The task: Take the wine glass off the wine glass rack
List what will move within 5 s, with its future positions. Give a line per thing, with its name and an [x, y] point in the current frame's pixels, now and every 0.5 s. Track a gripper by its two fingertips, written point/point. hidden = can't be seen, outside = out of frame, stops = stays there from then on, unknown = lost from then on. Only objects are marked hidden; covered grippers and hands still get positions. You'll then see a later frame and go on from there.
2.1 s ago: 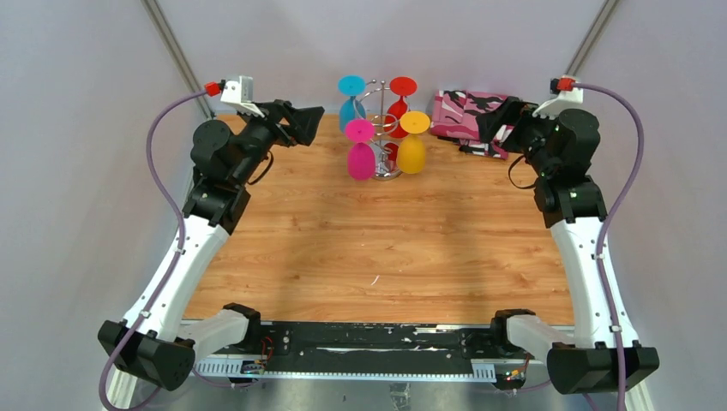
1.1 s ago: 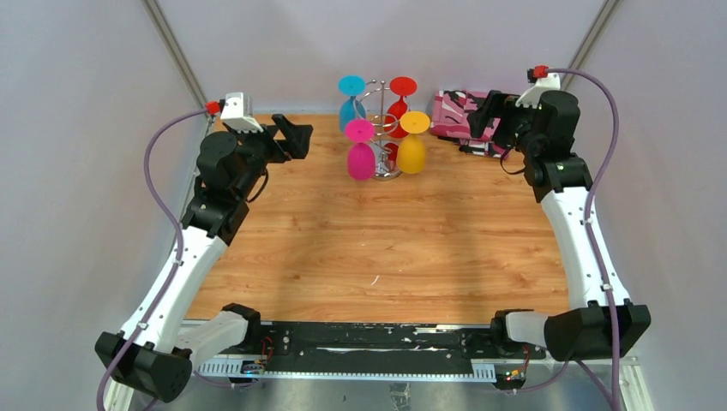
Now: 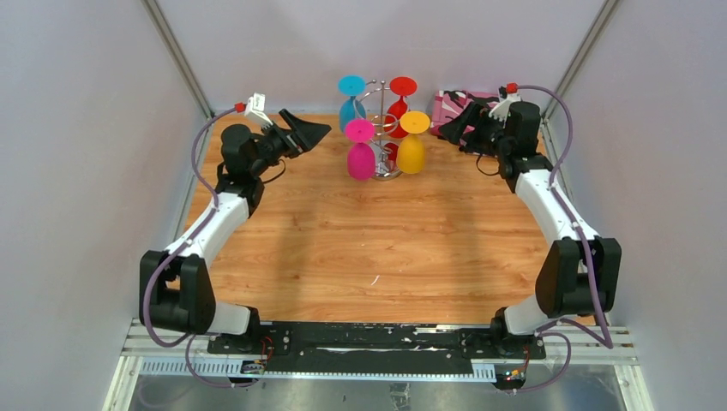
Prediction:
robot's left gripper: [313, 133]/[329, 126] [296, 136]/[316, 134] [288, 139]/[311, 138] [287, 142]/[311, 140] [277, 147]/[304, 143] [268, 148]/[297, 143] stops
robot's right gripper: [440, 128]/[461, 135] [429, 125]/[442, 134] [425, 114]/[430, 123] [428, 101]/[436, 111] [403, 72]/[423, 71] [382, 104]/[401, 99] [373, 99]/[392, 94] [365, 95]/[383, 89] [366, 95]/[385, 90] [374, 98]/[399, 91] [386, 94]/[415, 87]

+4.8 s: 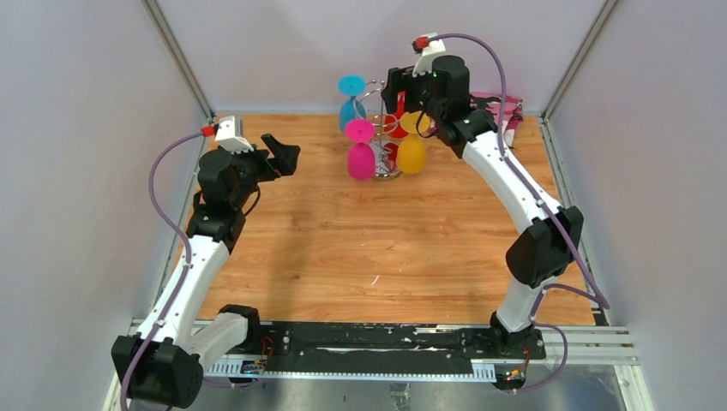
red wine glass: [399, 109] [399, 109] [399, 109] [399, 109] [399, 109] [399, 109] [396, 112] [393, 121] [395, 143] [395, 153] [394, 160]
blue wine glass: [352, 106] [352, 106] [352, 106] [352, 106] [352, 106] [353, 105] [350, 106] [347, 116] [347, 141] [347, 154] [346, 162]
pink wine glass: [361, 150] [361, 150] [361, 150] [361, 150] [361, 150] [361, 149] [357, 151] [355, 164] [360, 190] [359, 205] [359, 215]
yellow wine glass: [412, 143] [412, 143] [412, 143] [412, 143] [412, 143] [412, 143] [409, 146] [406, 156] [412, 182] [413, 195] [413, 203]
chrome wine glass rack: [382, 132] [382, 132] [382, 132] [382, 132] [382, 132] [382, 132] [379, 133] [377, 142] [379, 165] [380, 178] [381, 186]
robot's left gripper: [267, 151]/[297, 146] [263, 152]/[293, 146] [273, 150]/[279, 149] [259, 151]/[289, 146] stops
robot's right gripper: [382, 93]/[411, 85] [398, 98]/[406, 97] [398, 96]/[407, 94] [376, 92]/[399, 87] [371, 92]/[387, 88] [379, 89]/[380, 88] [374, 90]/[377, 90] [370, 102]/[372, 102] [375, 128]/[377, 127] [375, 148]/[377, 147] [376, 150]/[378, 149]

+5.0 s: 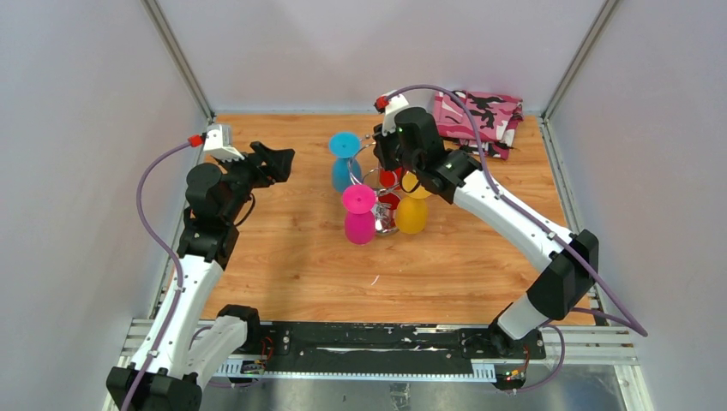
robot's left gripper: [265, 153]/[292, 149] [265, 157]/[293, 152] [264, 158]/[292, 153] [272, 140]/[299, 135] [274, 150]/[300, 144] stops
robot's right gripper: [376, 150]/[379, 149] [371, 146]/[387, 138] [387, 144]/[406, 137] [413, 141]/[439, 136] [429, 142]/[460, 137] [447, 135]/[478, 133] [451, 126]/[469, 130] [432, 131]/[439, 137] [407, 133]/[411, 138] [406, 135]/[407, 136] [406, 131]/[406, 131]

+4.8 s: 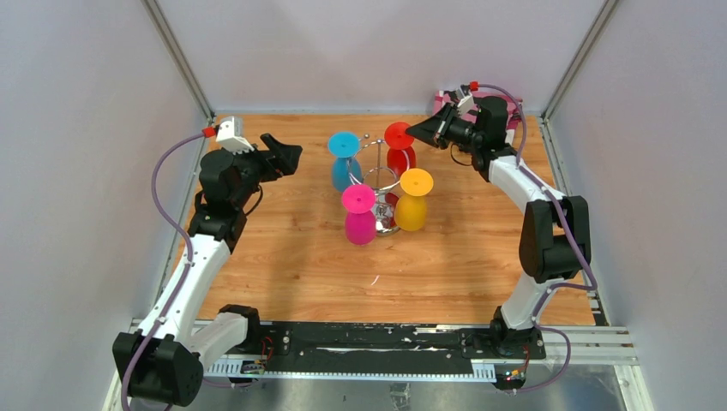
red wine glass: [401, 151] [399, 146] [402, 141] [424, 114] [452, 73] [414, 87] [361, 97] [332, 108] [311, 116] [285, 74] [259, 33]
robot's left gripper: [272, 152]/[299, 146] [272, 152]/[299, 146] [273, 153]/[300, 147] [272, 152]/[299, 147] [290, 108]/[312, 106] [323, 96]/[320, 102] [322, 103]/[318, 112] [310, 110]/[305, 126] [302, 131]/[302, 132] [298, 99]/[298, 100] [269, 35]/[270, 35]
robot's right gripper: [406, 131]/[406, 131] [406, 125]/[406, 125] [411, 121]/[411, 121] [434, 93]/[434, 93] [471, 63]/[471, 63] [442, 79]/[442, 79] [388, 86]/[388, 86] [380, 83]/[379, 83] [353, 95]/[353, 95] [372, 100]/[348, 103] [412, 90]/[393, 96]

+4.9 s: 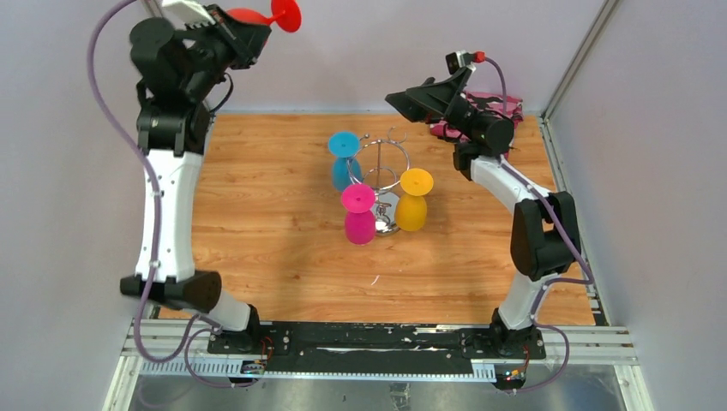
red wine glass: [258, 23] [268, 109] [271, 140] [275, 151] stops
robot's left gripper: [266, 27]/[267, 27] [277, 105]/[278, 105] [279, 138]/[281, 138] [287, 152]/[288, 152] [290, 156]/[291, 156] [279, 152]/[293, 153] [267, 119]/[283, 119] [307, 106]/[319, 104] [324, 131]/[330, 125] [326, 134]/[332, 129] [342, 146]/[345, 143]
robot's right gripper: [407, 90]/[387, 95] [430, 92]/[412, 97] [429, 94]/[412, 101] [430, 95]/[414, 103] [429, 97]/[413, 106] [429, 98]/[413, 106] [428, 98]/[413, 107] [428, 100]/[413, 110] stops

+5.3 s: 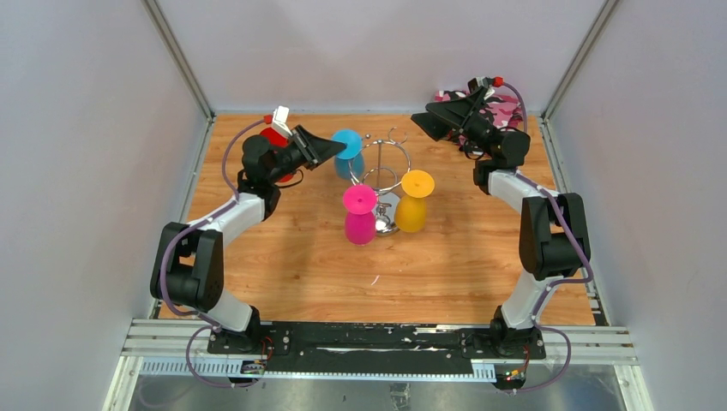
blue wine glass: [349, 156] [347, 162] [347, 161] [344, 158] [332, 145] [328, 127] [329, 110] [357, 125] [373, 130] [377, 128] [379, 124]
robot's left gripper: [343, 146]/[345, 145] [342, 143]/[348, 138] [335, 141]/[339, 138] [333, 136]/[334, 135] [323, 125]/[324, 125] [318, 106]/[319, 106] [310, 100]/[310, 101] [329, 130]/[328, 131] [338, 134]/[337, 135] [339, 132]/[339, 133] [337, 127]/[336, 128]
robot's right gripper: [427, 105]/[413, 115] [427, 105]/[413, 116] [427, 106]/[412, 117] [426, 107]/[412, 118] [425, 107]/[411, 119] [425, 108]/[411, 119] [424, 109]/[411, 119] [432, 119]/[419, 115] [431, 126]/[418, 113] [407, 128]/[392, 115] [407, 130]/[399, 119]

